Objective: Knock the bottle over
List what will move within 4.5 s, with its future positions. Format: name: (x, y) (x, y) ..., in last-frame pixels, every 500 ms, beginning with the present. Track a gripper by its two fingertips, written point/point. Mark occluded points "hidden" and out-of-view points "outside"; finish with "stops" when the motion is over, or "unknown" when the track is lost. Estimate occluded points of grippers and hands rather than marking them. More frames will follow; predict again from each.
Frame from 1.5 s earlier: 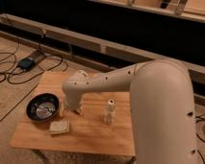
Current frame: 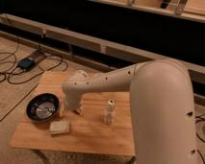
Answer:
white plastic bottle: (110, 113) (110, 113) (110, 113) (110, 113) (110, 113) (110, 113) (110, 113) (110, 113) (105, 113) (92, 112)
dark red snack bar: (75, 107) (75, 107) (75, 107) (75, 107) (75, 107) (75, 107) (75, 107) (75, 107) (73, 106) (67, 103)
robot's right gripper: (61, 117)/(81, 114) (61, 117)/(81, 114) (61, 110)/(81, 107) (72, 98)/(90, 93) (84, 96)/(102, 92) (96, 96)/(115, 92) (99, 100)/(118, 96) (98, 107)/(119, 103) (87, 107)/(108, 104) (76, 98)/(96, 99)

